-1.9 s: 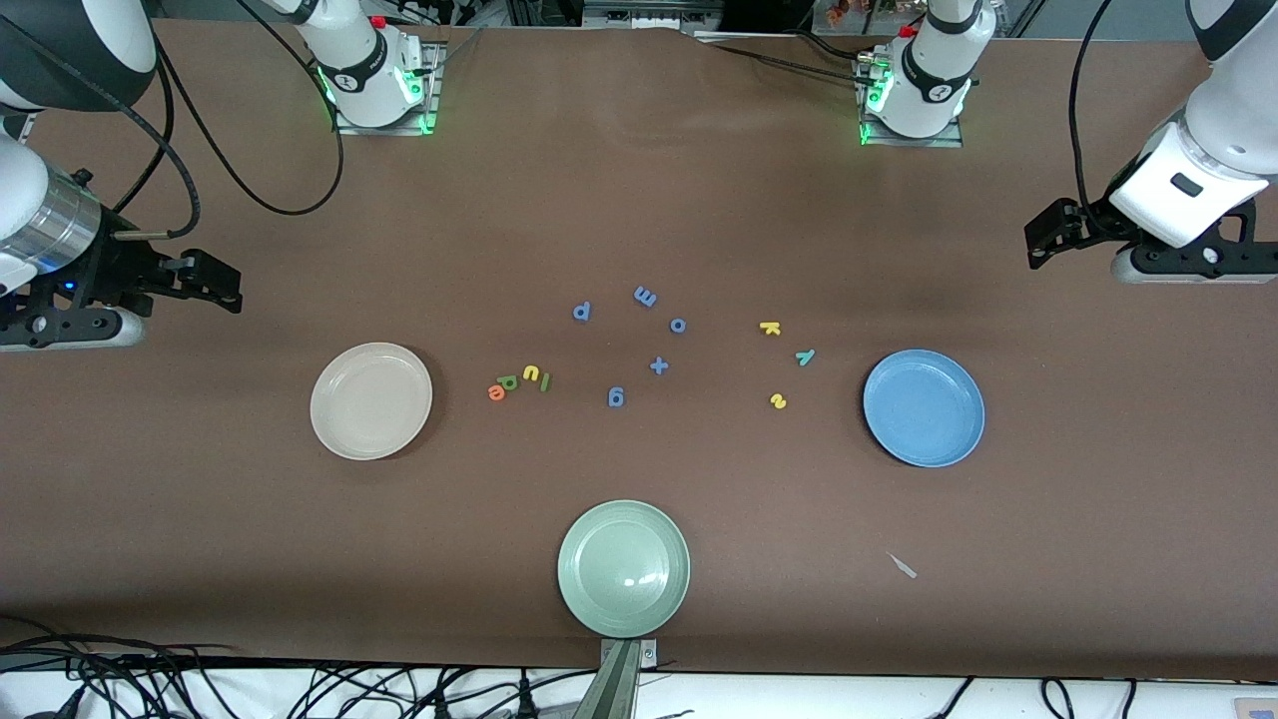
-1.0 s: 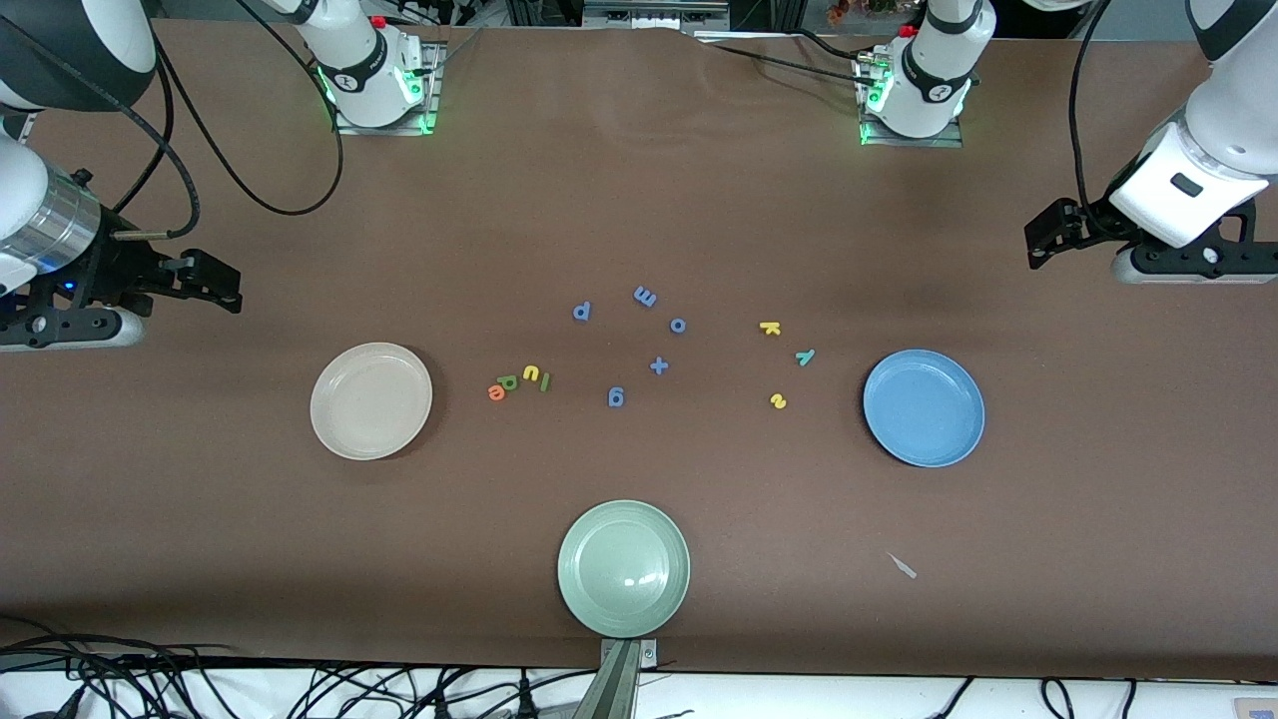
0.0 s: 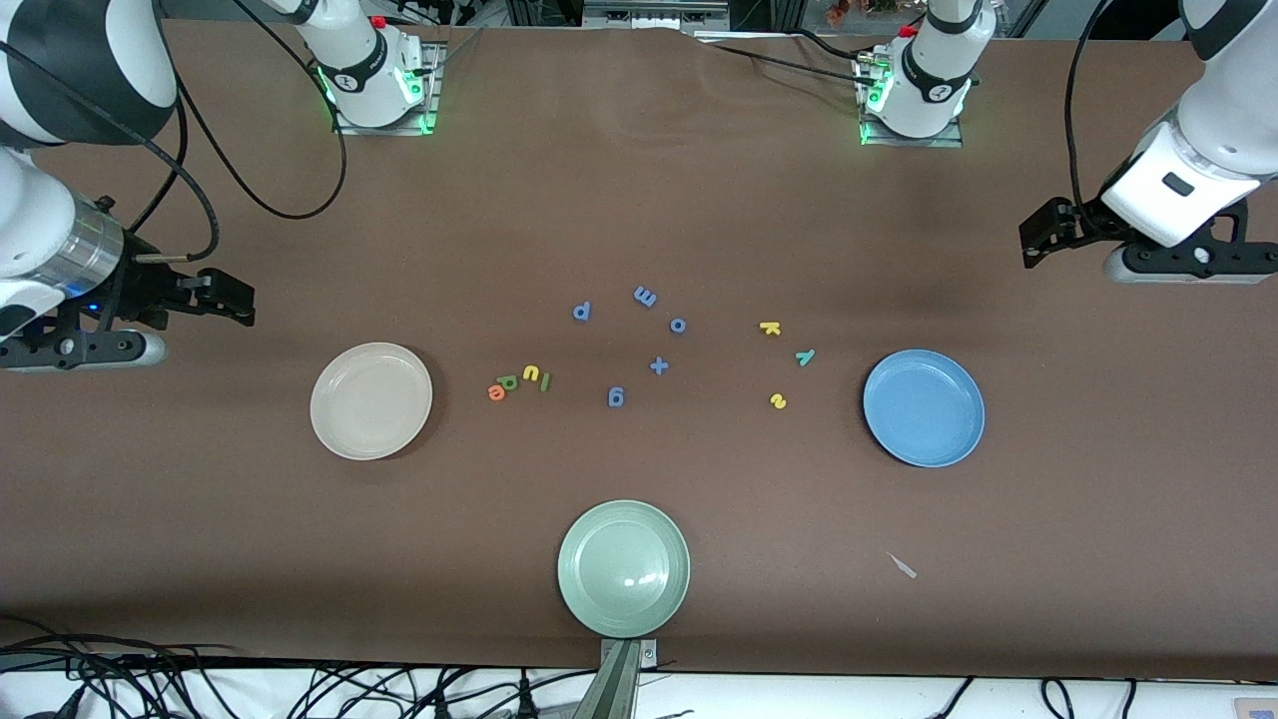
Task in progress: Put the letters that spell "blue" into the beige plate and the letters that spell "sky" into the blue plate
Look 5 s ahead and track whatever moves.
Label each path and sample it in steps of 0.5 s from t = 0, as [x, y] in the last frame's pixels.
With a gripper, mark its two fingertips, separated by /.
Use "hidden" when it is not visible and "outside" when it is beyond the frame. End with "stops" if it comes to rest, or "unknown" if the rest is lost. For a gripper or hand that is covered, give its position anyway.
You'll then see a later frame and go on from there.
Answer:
robot's left gripper: [1029, 259]/[1110, 260] [984, 272]/[1061, 276] [879, 314]/[948, 326] [795, 394]/[852, 376] [764, 410]/[812, 385] [753, 412]/[798, 385] [752, 406]/[788, 384] [761, 405]/[778, 394] [778, 407]/[788, 400] [880, 389]/[893, 385] [898, 385]/[911, 383]
robot's right gripper: [170, 322]/[248, 319] [207, 324]/[282, 317] [303, 361]/[367, 354] [402, 388]/[460, 391] [458, 401]/[511, 410] [465, 404]/[515, 415] [474, 400]/[523, 411] [475, 395]/[519, 405] [484, 397]/[509, 403] stops

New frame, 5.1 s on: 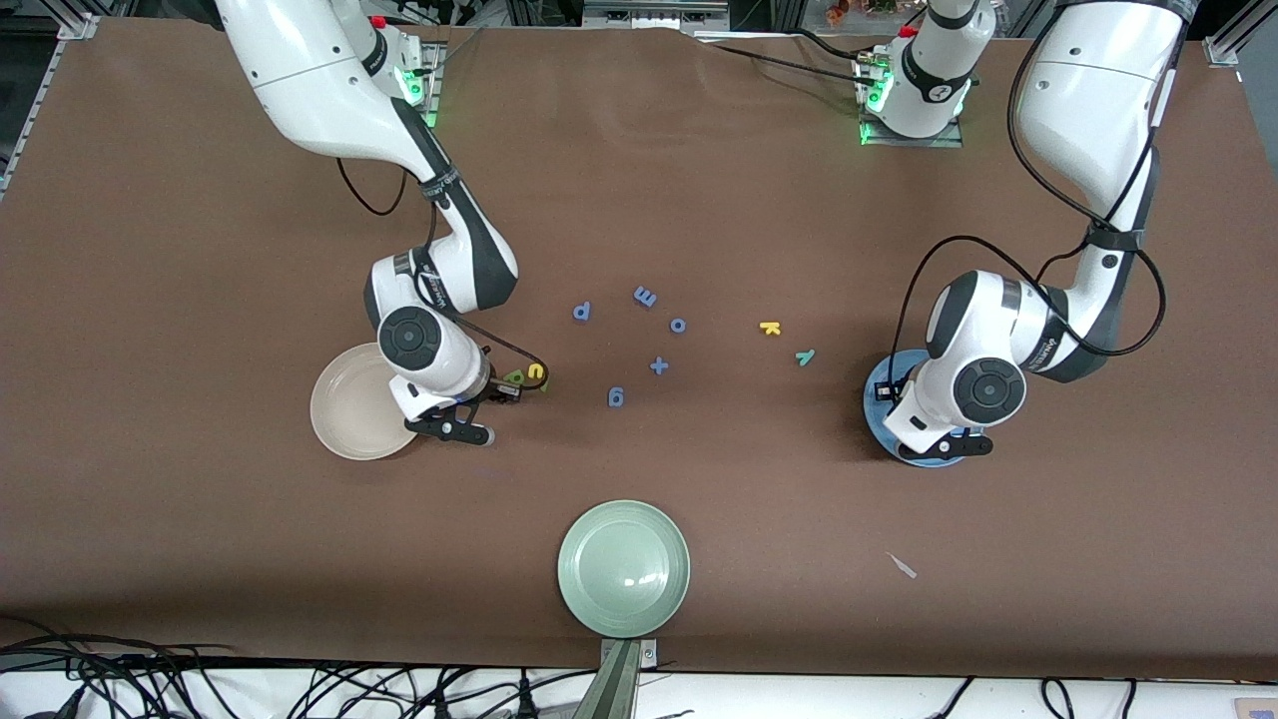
teal letter y: [805, 357] [805, 357] [805, 357] hidden hidden hidden hidden hidden hidden hidden [899, 419]
robot's left gripper: [896, 387]/[916, 385] [832, 373]/[887, 380] [806, 363]/[855, 387] [791, 333]/[832, 366] [792, 337]/[825, 373] [795, 353]/[810, 370] [799, 357]/[809, 368] [861, 370]/[872, 381] [898, 380]/[920, 404] [856, 370]/[898, 410] [810, 359]/[860, 386]
robot's right gripper: [486, 396]/[500, 399] [415, 413]/[431, 413] [381, 416]/[405, 414] [411, 399]/[451, 400] [474, 370]/[512, 379] [479, 369]/[519, 379] [494, 371]/[532, 382] stops

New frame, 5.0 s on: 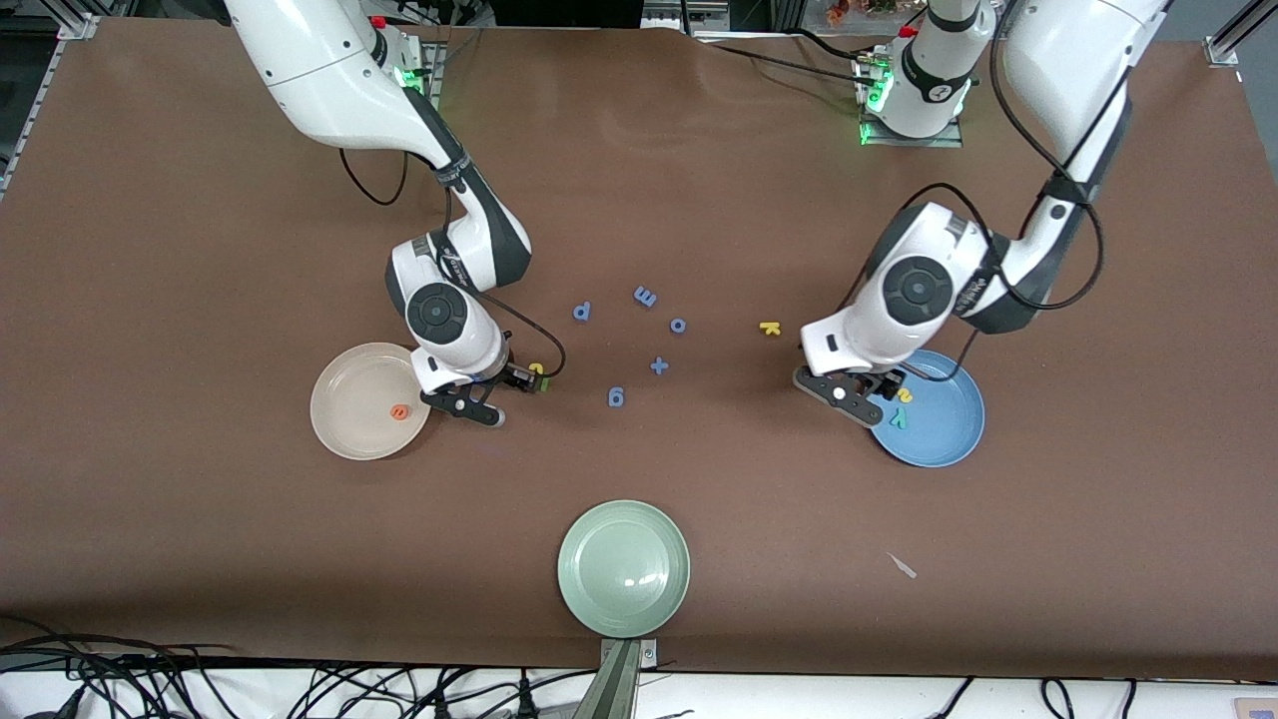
green letter b: hidden [515, 382] [515, 382] [512, 384] [500, 390] [485, 397] hidden hidden hidden [377, 395] [377, 395]
robot's left gripper: [814, 360]/[864, 388] [746, 341]/[800, 344] [715, 343]/[763, 324] [742, 348]/[784, 323] [758, 355]/[785, 314] [764, 355]/[778, 308] [758, 355]/[764, 307] [759, 350]/[762, 322] [761, 345]/[762, 333] [765, 348]/[766, 336] [814, 362]/[817, 349]
robot's right gripper: [492, 376]/[523, 387] [505, 371]/[534, 381] [509, 373]/[530, 380] [510, 376]/[524, 380] [497, 383]/[511, 387] [449, 396]/[464, 399] [393, 395]/[410, 396] [362, 386]/[379, 387] [393, 383]/[431, 386] [474, 348]/[513, 356] [501, 336]/[543, 344]

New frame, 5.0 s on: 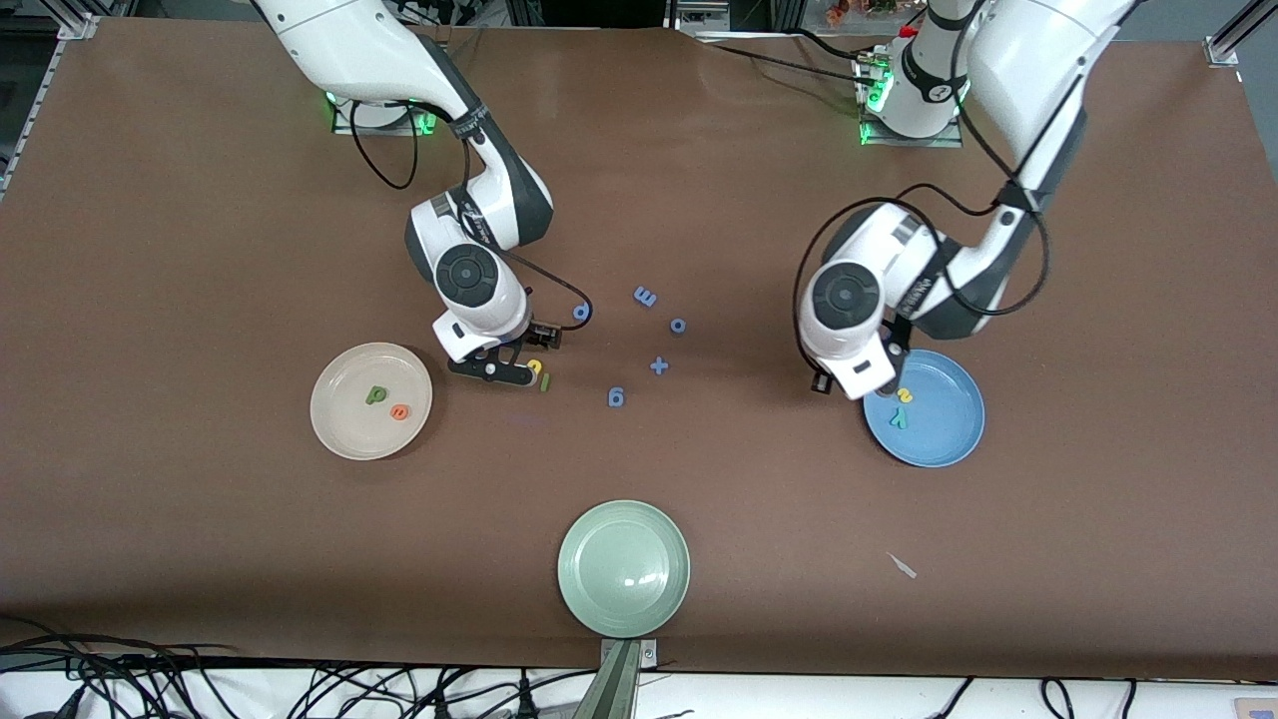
yellow letter u: [533, 367] [533, 367] [533, 367] [532, 369] [526, 375] [527, 379] hidden hidden hidden [385, 419] [376, 425]
robot's left gripper: [822, 365]/[825, 352] [895, 397]/[902, 385] [889, 412]/[900, 397] [883, 441]/[916, 397] [908, 466]/[957, 430] [974, 459]/[1039, 436] [1011, 371]/[1088, 354] [1045, 316]/[1125, 311] [1037, 295]/[1116, 290] stops
robot's right gripper: [502, 337]/[544, 345] [514, 338]/[553, 345] [512, 343]/[551, 351] [495, 355]/[534, 362] [495, 360]/[534, 367] [501, 371]/[540, 378] [510, 377]/[539, 383] [516, 380]/[534, 383] [465, 393]/[484, 394] [366, 416]/[387, 414] [376, 409]/[413, 405]

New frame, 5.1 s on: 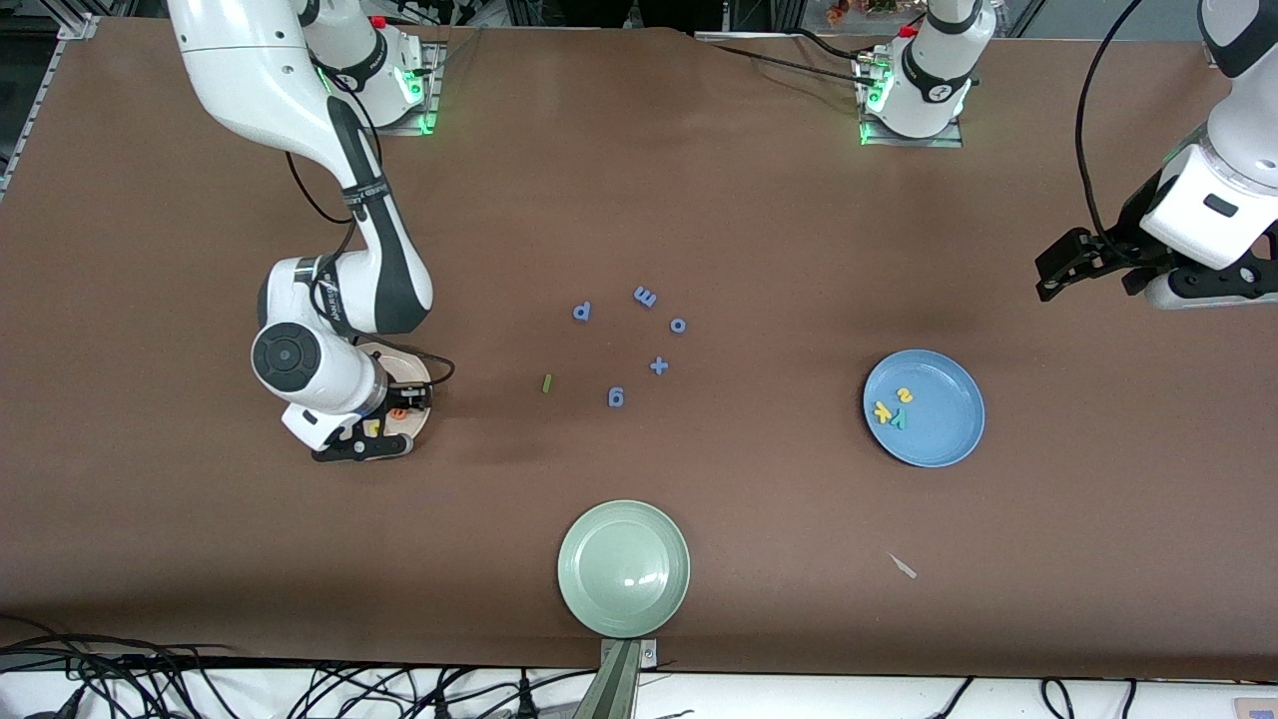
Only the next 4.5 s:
robot's right gripper: [381, 410]/[419, 406] [419, 408]/[463, 405] [490, 397]/[534, 397] [533, 385]/[576, 383] [553, 379]/[596, 376] [558, 376]/[600, 375] [526, 382]/[568, 384] [526, 382]/[558, 384] [541, 382]/[549, 383] [498, 393]/[503, 393]

